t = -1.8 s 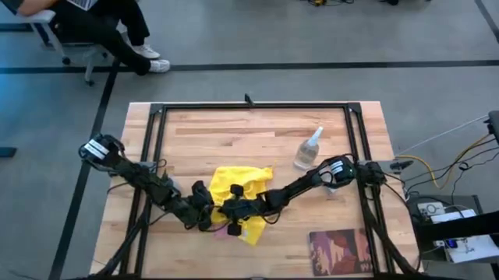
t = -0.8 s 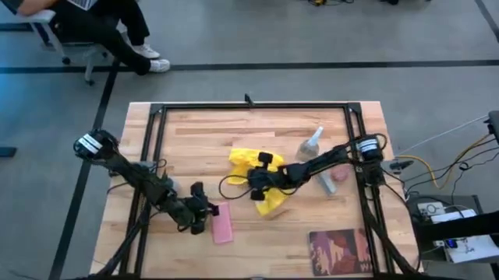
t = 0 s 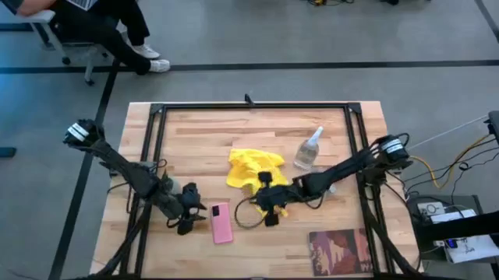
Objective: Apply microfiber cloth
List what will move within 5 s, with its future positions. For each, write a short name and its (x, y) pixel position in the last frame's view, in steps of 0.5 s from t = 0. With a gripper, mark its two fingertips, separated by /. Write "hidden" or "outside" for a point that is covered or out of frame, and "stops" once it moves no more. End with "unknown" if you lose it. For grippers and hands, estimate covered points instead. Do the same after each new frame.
yellow microfiber cloth: (258, 177) (258, 177) (258, 177) (258, 177) (258, 177) (258, 177) (258, 177) (258, 177) (256, 179) (251, 190) (248, 195)
smartphone with pink back: (221, 223) (225, 224) (228, 223) (231, 220) (234, 216) (235, 216) (235, 216) (236, 216) (236, 217) hidden hidden
left gripper: (207, 209)/(207, 218) (213, 215)/(213, 223) (221, 214)/(221, 219) (223, 208)/(223, 213) (223, 201)/(223, 208) (219, 206)/(218, 213) (220, 221)/(219, 227) (224, 226)/(224, 232) (225, 229)/(225, 235) stops
right gripper: (250, 195)/(250, 203) (236, 208)/(237, 217) (231, 212)/(234, 221) (232, 212)/(233, 219) (235, 210)/(236, 215) (245, 199)/(247, 206) (249, 189)/(251, 197) (246, 181)/(247, 189) (241, 191)/(242, 195) (233, 215)/(234, 218) (228, 219)/(229, 222)

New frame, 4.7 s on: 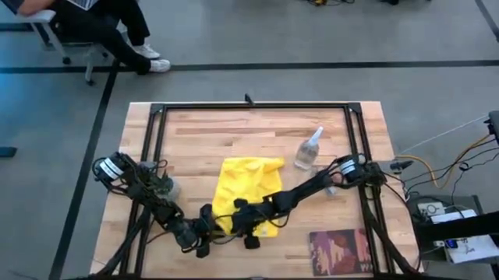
left gripper: (225, 229)/(225, 236) (225, 229)/(225, 235) (231, 225)/(231, 231) (234, 220)/(234, 227) (236, 217)/(237, 223) (237, 215)/(238, 222) (237, 215)/(238, 222) (236, 215)/(238, 222) (236, 216)/(237, 222) (236, 216)/(237, 222) (232, 223)/(232, 229)
right gripper: (230, 226)/(231, 229) (227, 214)/(227, 217) (226, 206)/(227, 209) (233, 198)/(233, 201) (233, 201)/(234, 204) (233, 204)/(234, 207) (232, 209)/(233, 212) (231, 213)/(232, 216) (232, 216)/(233, 219) (234, 219)/(235, 222) (232, 222)/(233, 226)

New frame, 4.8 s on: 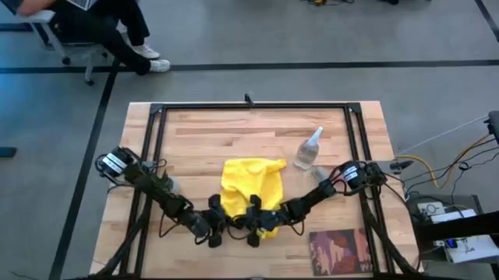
yellow microfiber cloth: (253, 194) (250, 196) (250, 198) (253, 200) (260, 198) (264, 194) (264, 184) (262, 176) stops
left gripper: (235, 216)/(236, 222) (226, 233)/(227, 238) (238, 232)/(238, 238) (238, 227)/(239, 233) (237, 222)/(238, 228) (234, 216)/(235, 221) (230, 208)/(230, 213) (227, 201)/(227, 206) (227, 197)/(227, 202) (226, 189)/(226, 194) (218, 168)/(218, 170)
right gripper: (235, 221)/(235, 224) (228, 225)/(229, 228) (227, 224)/(228, 227) (235, 227)/(235, 230) (248, 222)/(248, 225) (261, 211)/(261, 213) (256, 182)/(256, 185) (248, 161)/(248, 165) (255, 169)/(256, 173) (262, 175)/(262, 180) (267, 170)/(268, 180)

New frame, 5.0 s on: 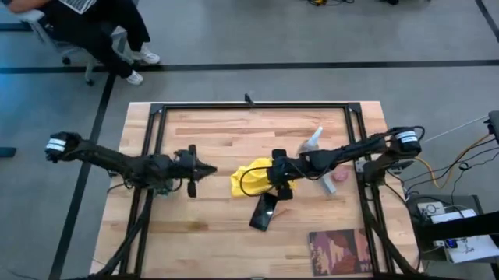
clear spray bottle: (308, 150) (310, 150) (323, 152) (323, 152) (323, 149) (322, 140) (320, 135) stops
left gripper: (218, 168)/(218, 170) (210, 162)/(210, 164) (206, 162)/(206, 163) (207, 162)/(207, 164) (207, 163)/(207, 165) (207, 163)/(207, 165) (206, 165)/(206, 168) (204, 170)/(204, 172) stops
right gripper: (267, 170)/(268, 180) (277, 165)/(279, 176) (291, 171)/(292, 177) (300, 190)/(302, 194) (309, 199)/(311, 202) (310, 177)/(313, 179) (307, 171)/(308, 174) (304, 176)/(305, 178) (313, 178)/(314, 180) (317, 179)/(318, 181) (318, 180)/(319, 181)

